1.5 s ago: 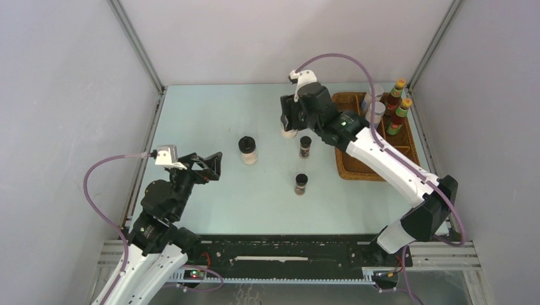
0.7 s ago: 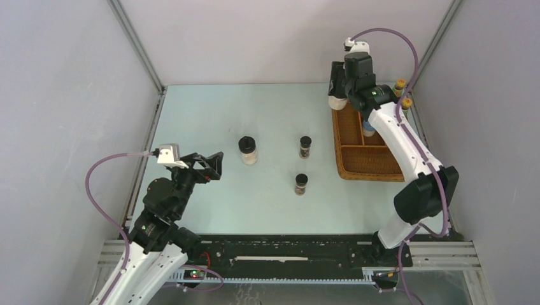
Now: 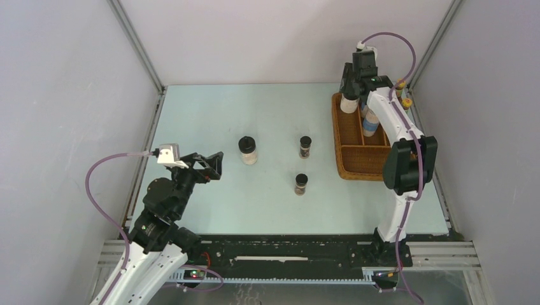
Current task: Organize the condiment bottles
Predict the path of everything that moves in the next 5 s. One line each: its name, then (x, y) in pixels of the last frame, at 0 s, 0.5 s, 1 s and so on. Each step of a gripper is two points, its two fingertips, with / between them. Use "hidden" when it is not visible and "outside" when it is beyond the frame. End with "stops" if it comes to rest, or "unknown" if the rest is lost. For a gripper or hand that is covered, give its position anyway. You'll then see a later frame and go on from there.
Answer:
robot's right gripper: (346, 88)/(361, 90) (344, 94)/(359, 96) (345, 92)/(360, 95) (344, 95)/(358, 97) (343, 94)/(357, 96) (343, 95)/(357, 98) (343, 95)/(358, 97) (342, 94)/(359, 97) (340, 93)/(358, 96) (342, 86)/(361, 89) (332, 73)/(354, 75)

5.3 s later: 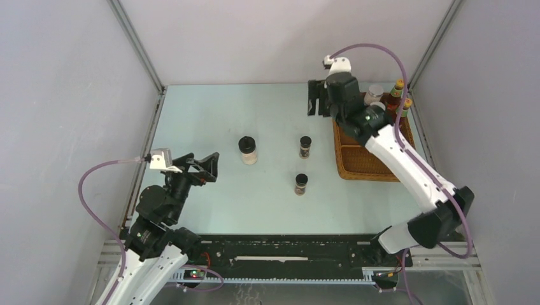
robot's left gripper: (194, 153)/(217, 152) (190, 150)/(211, 147) (184, 154)/(207, 149) (176, 155)/(201, 151) stops
robot's right gripper: (311, 102)/(334, 99) (310, 124)/(335, 118) (278, 141)/(299, 130) (248, 152)/(267, 140) (245, 151)/(264, 139) (244, 153)/(263, 141) (245, 153)/(264, 141) (242, 150)/(261, 137) stops

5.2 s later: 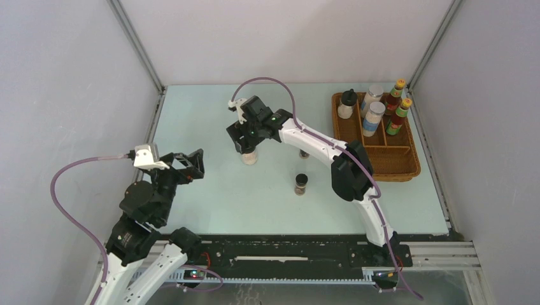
white jar with black lid: (247, 150) (247, 150) (247, 150) (247, 150) (251, 150) (266, 135) (296, 122) (330, 120) (350, 124) stops
robot's right gripper: (238, 150)/(255, 137) (239, 151)/(254, 140) (240, 152)/(252, 142) (241, 150)/(252, 142) (244, 151)/(255, 142) (249, 140)/(262, 130) (286, 121)/(303, 113) (334, 124)/(352, 122) (346, 118)/(363, 118) stops

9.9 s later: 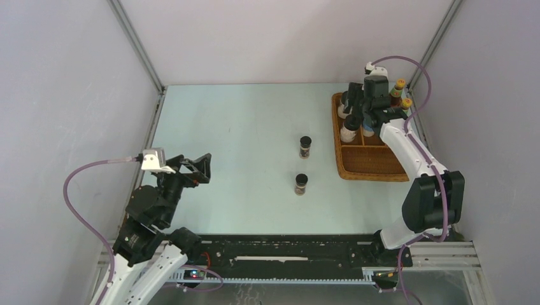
robot's right gripper: (347, 105)/(366, 107) (343, 103)/(363, 104) (332, 103)/(354, 102) (308, 117)/(329, 113) (295, 141)/(315, 134) (294, 146)/(314, 140) stops

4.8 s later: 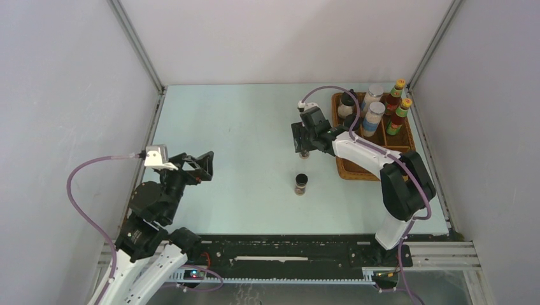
small black-capped spice jar: (305, 147) (305, 147) (305, 145) (306, 142) (315, 137) (340, 142) (376, 155) (386, 158) (394, 159) stops
robot's right gripper: (297, 146)/(314, 142) (299, 145)/(312, 142) (301, 143)/(311, 141) (302, 142)/(312, 140) (308, 131)/(320, 129) (340, 135)/(352, 136) (378, 151)/(389, 157) (391, 154)/(401, 161) (395, 153)/(404, 160) stops

